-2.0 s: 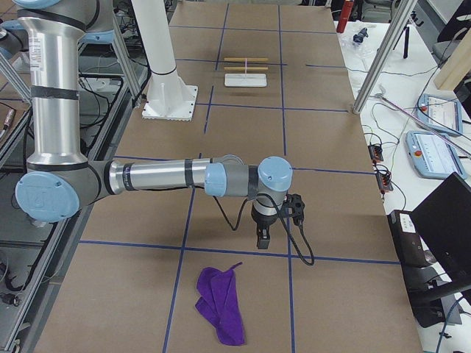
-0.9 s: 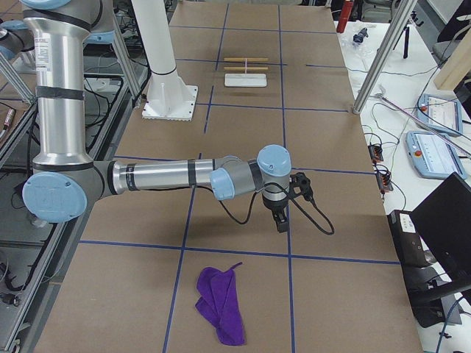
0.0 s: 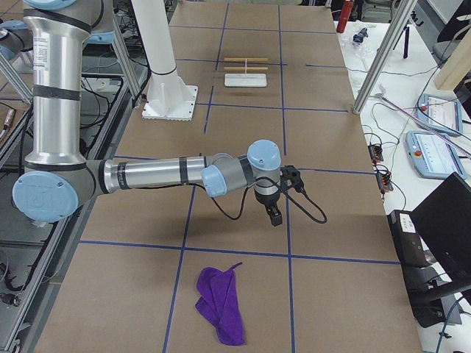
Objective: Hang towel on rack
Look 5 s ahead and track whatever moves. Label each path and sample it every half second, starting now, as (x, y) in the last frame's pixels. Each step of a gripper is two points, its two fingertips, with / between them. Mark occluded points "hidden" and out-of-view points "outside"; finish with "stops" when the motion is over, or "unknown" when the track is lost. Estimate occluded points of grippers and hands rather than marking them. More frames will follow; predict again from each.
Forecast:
purple towel: (222, 303) (222, 303) (222, 303) (221, 303) (221, 303) (221, 302) (226, 289) (235, 268) (255, 210) (275, 149) (274, 120)
robot's left gripper: outside outside outside outside outside outside outside outside outside (287, 4)/(280, 9) (284, 27)/(283, 27)
robot's right gripper: (264, 201)/(274, 222) (230, 233)/(242, 255) (211, 268)/(222, 291) (204, 269)/(214, 291) (201, 270)/(210, 288) (205, 279)/(209, 285) (217, 272)/(217, 273) (238, 246)/(238, 246) (270, 177)/(271, 177) (278, 126)/(278, 126) (278, 90)/(278, 91)

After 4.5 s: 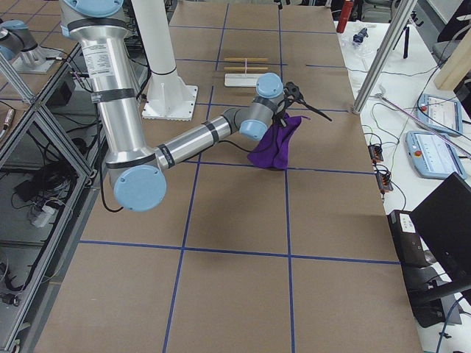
purple towel: (276, 144) (273, 119) (271, 93) (268, 84) (266, 82) (262, 86) (258, 85) stops
robot's left gripper: (287, 6)/(280, 10) (283, 28)/(283, 28) (274, 50)/(278, 49) (268, 58)/(272, 57) (267, 57)/(271, 56) (268, 57)/(271, 56) (268, 57)/(272, 55) (268, 59)/(272, 57) (265, 61)/(269, 60) stops
robot's right gripper: (278, 123)/(279, 123) (278, 88)/(278, 89) (272, 69)/(273, 69) (267, 63)/(268, 63) (265, 60)/(265, 61) (262, 63)/(262, 63) (259, 64)/(259, 65) stops

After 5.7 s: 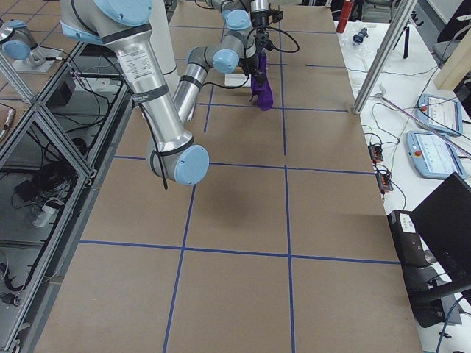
purple towel: (261, 82) (256, 78) (251, 70) (247, 64) (248, 65) stops
robot's left gripper: (262, 58)/(262, 58) (255, 52)/(255, 52) (249, 46)/(249, 46) (245, 43)/(245, 43) (251, 39)/(247, 41) (263, 17)/(257, 23) outside/(258, 3) outside stops
robot's right gripper: (247, 75)/(260, 86) (269, 110)/(281, 122) (280, 151)/(296, 165) (276, 182)/(290, 199) (276, 201)/(287, 221) (265, 217)/(272, 241) (258, 224)/(260, 249) stops

